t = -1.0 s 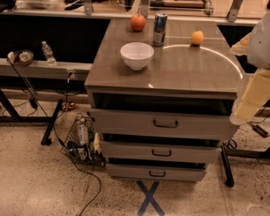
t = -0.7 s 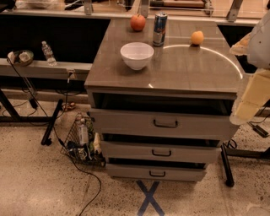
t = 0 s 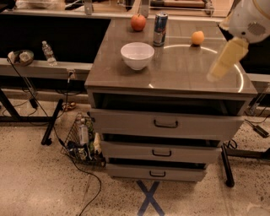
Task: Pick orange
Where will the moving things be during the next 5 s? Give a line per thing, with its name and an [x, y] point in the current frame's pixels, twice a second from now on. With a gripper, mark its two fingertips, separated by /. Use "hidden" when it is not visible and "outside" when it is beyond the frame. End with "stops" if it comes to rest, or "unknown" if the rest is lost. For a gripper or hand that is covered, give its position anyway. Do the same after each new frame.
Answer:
robot gripper: [212, 78]/[220, 25] [205, 59]/[220, 9] [202, 54]/[219, 5] [193, 51]/[213, 9] [185, 46]/[208, 13] [181, 44]/[205, 16] [177, 42]/[202, 18] [174, 40]/[201, 20] [176, 40]/[203, 20] [179, 39]/[204, 24] [182, 39]/[200, 27]

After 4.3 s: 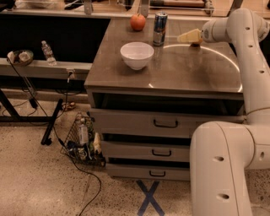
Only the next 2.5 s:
orange: [197, 38] [196, 38] [196, 38] [195, 38] [193, 35] [191, 20]
robot gripper: [178, 39]/[205, 22] [181, 39]/[201, 26] [184, 40]/[198, 30] [186, 39]/[195, 32] [184, 37]/[192, 30] [183, 20]/[190, 15]

